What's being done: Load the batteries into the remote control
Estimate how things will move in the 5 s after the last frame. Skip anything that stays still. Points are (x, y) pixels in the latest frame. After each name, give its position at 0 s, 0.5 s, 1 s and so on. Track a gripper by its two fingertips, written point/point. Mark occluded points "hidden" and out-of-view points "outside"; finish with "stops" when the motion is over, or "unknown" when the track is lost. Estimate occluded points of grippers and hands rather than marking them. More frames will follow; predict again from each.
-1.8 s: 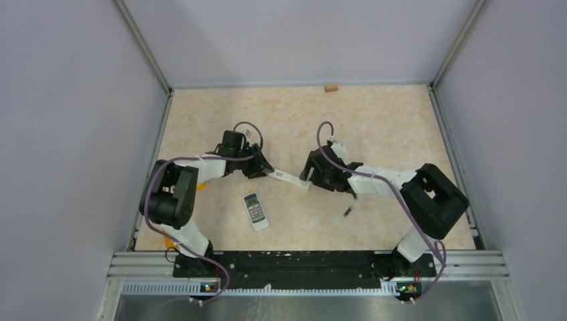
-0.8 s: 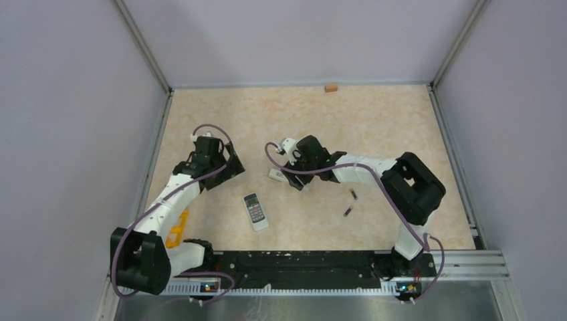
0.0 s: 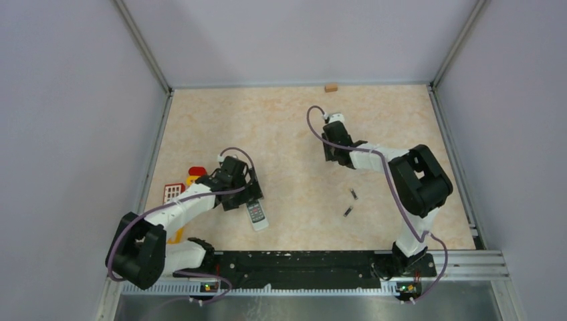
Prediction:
white remote control with grey keypad: (256, 212) (256, 212) (262, 210) (276, 183) (284, 170) (290, 163) (284, 148) hidden hidden (276, 154) (278, 151)
robot's left gripper: (239, 205)/(262, 196) (244, 204)/(264, 196) (250, 202)/(264, 198) (273, 169)/(285, 166) (288, 146)/(296, 143) (292, 143)/(298, 140) (276, 143)/(291, 137) (277, 154)/(287, 149) (282, 154)/(285, 152) (274, 148)/(277, 147) (280, 141)/(282, 139)
robot's right gripper: (329, 153)/(337, 151) (324, 151)/(342, 150) (319, 151)/(336, 150) (301, 177)/(312, 176) (289, 171)/(293, 169) (287, 168)/(286, 168) (275, 161)/(285, 157) (282, 170)/(294, 162) (281, 173)/(292, 166) (290, 165)/(306, 161) (291, 159)/(299, 163)

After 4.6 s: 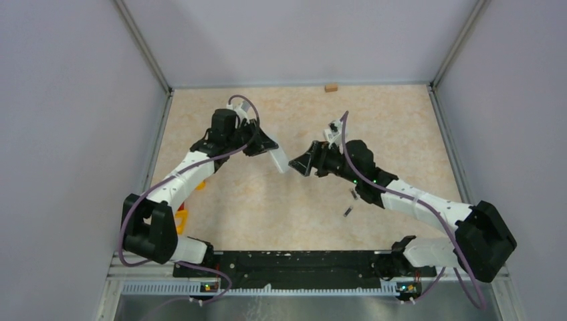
white remote control with grey keypad: (276, 154) (278, 150) (281, 145) (284, 141) (288, 144) (287, 143) (283, 142) (282, 144) (277, 149) (271, 153) (267, 152)
small white battery cover: (283, 167) (286, 162) (290, 158) (294, 155) (298, 158) (298, 157) (294, 155) (293, 157) (294, 160) (299, 172) (309, 190)
robot's left gripper: (274, 147)/(277, 145) (281, 139)/(283, 137) (279, 136)/(281, 134) (281, 135)/(282, 133) (283, 135)/(284, 132) (281, 134)/(282, 131) (278, 136)/(279, 134) (276, 137)/(278, 136) (274, 141)/(276, 140) (266, 148)/(269, 147) (261, 147)/(264, 146)
robot's right gripper: (290, 162)/(305, 160) (291, 156)/(297, 162) (294, 153)/(299, 160) (291, 148)/(294, 155) (294, 150)/(294, 151) (294, 149)/(293, 152) (292, 153)/(293, 156) (292, 157)/(293, 161) (293, 162)/(293, 162) (296, 168)/(296, 168) (305, 188)/(306, 188)

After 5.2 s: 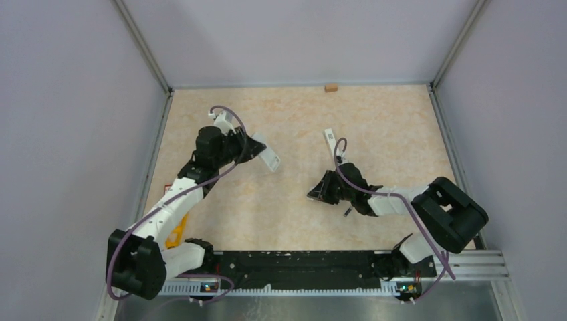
white remote control with grey keypad: (267, 152) (270, 152) (274, 152) (277, 152) (282, 147) (287, 141) (292, 135) (290, 127) stops
small dark battery: (348, 211) (348, 211) (348, 211) (348, 211) (341, 192) (330, 168) (319, 143) (309, 135) (306, 131) (304, 129) (303, 129)
robot's left gripper: (262, 147)/(265, 146) (270, 147)/(273, 147) (275, 147)/(277, 148) (274, 146)/(276, 147) (271, 144)/(273, 145) (272, 141)/(274, 141) (287, 129)/(287, 128) (286, 122)/(285, 121) (284, 119)/(283, 117) stops
robot's right gripper: (309, 194)/(311, 195) (320, 193)/(330, 197) (347, 198)/(359, 203) (350, 206)/(358, 210) (351, 207)/(352, 208) (344, 190)/(345, 191) (322, 135)/(322, 135) (312, 127)/(312, 127) (309, 122)/(309, 122) stops

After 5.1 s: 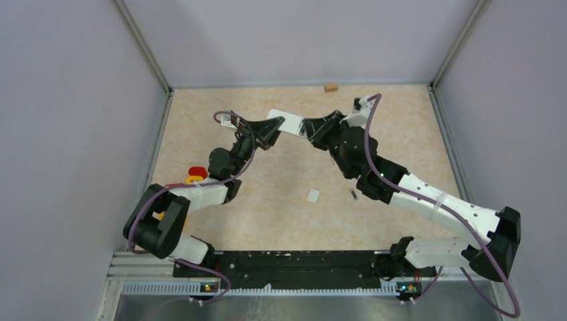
white remote control with grey keypad: (289, 123) (289, 126) (290, 126) (284, 121) (283, 120) (283, 121) (283, 123) (283, 123) (283, 123) (283, 124) (279, 133)
small dark battery: (302, 129) (301, 129) (301, 129) (298, 124) (297, 124) (297, 125) (298, 127) (298, 128) (297, 128) (297, 128) (292, 137)
robot's left gripper: (284, 118)/(282, 116) (284, 121)/(282, 118) (284, 121)/(282, 119) (278, 116)/(276, 114) (278, 117)/(276, 115) (278, 117)/(276, 115) (278, 119)/(277, 117) (279, 119)/(277, 118) (278, 119)/(277, 117) (278, 119)/(277, 118) (271, 127)/(270, 125)
robot's right gripper: (305, 120)/(308, 121) (303, 121)/(308, 123) (304, 120)/(311, 123) (300, 122)/(324, 131) (294, 119)/(304, 136) (298, 115)/(298, 135) (298, 115)/(297, 134) (299, 117)/(298, 129) (298, 120)/(298, 128) (297, 120)/(301, 135) (314, 119)/(325, 129)

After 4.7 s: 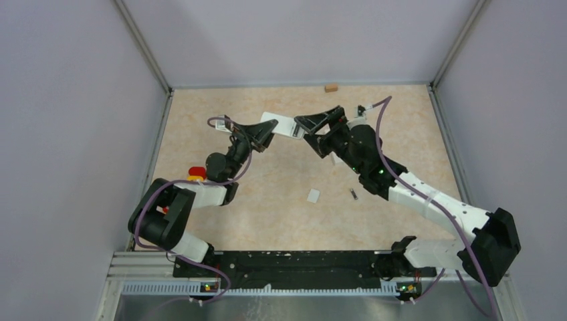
white remote control with grey keypad: (283, 125) (277, 140) (275, 148) (277, 152) (273, 150) (266, 147) (262, 146) (259, 145) (257, 144) stops
small dark battery: (296, 129) (289, 145) (287, 155) (288, 160) (284, 158) (278, 155) (274, 154) (270, 153) (269, 151) stops
small dark battery: (353, 194) (353, 194) (353, 194) (353, 194) (342, 197) (332, 199) (331, 200) (330, 200) (330, 200) (331, 200) hidden
robot's left gripper: (277, 121)/(275, 119) (269, 135)/(268, 133) (269, 144)/(270, 142) (272, 147)/(272, 146) (270, 146)/(270, 145) (260, 140)/(261, 139) (256, 139)/(257, 137) (253, 141)/(254, 139) stops
robot's right gripper: (297, 118)/(304, 134) (327, 135)/(341, 140) (347, 183)/(359, 184) (351, 189)/(356, 190) (341, 189)/(342, 189) (328, 198)/(328, 197) (321, 194)/(329, 189) (316, 186)/(324, 195) (322, 189)/(328, 202) (328, 191)/(332, 204) (332, 193)/(334, 199)

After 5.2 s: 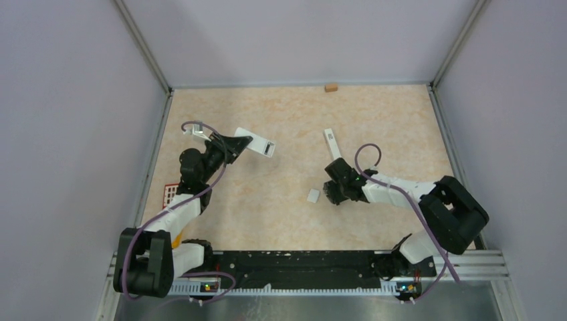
white remote control with grey keypad: (254, 142) (253, 143) (253, 143) (253, 143) (253, 144) (257, 146) (268, 155) (280, 161) stops
small dark battery: (267, 148) (266, 149) (266, 149) (266, 150) (266, 150) (268, 153) (278, 163) (289, 171) stops
small dark battery: hidden hidden hidden hidden (324, 184) (325, 185) (322, 182) (306, 173) (298, 172) stops
robot's left gripper: (249, 138)/(250, 137) (248, 139)/(249, 137) (248, 139)/(249, 138) (248, 140)/(249, 138) (248, 140)/(249, 138) (248, 140)/(249, 138) (268, 151)/(269, 150) (278, 156)/(280, 154) stops
robot's right gripper: (326, 189)/(329, 195) (321, 185)/(325, 193) (332, 182)/(334, 188) (329, 184)/(330, 186) (325, 181)/(327, 185) (324, 183)/(324, 183) (325, 177)/(326, 178) (302, 169)/(302, 169) (296, 173)/(296, 173) (294, 171)/(296, 173) (293, 165)/(301, 175)

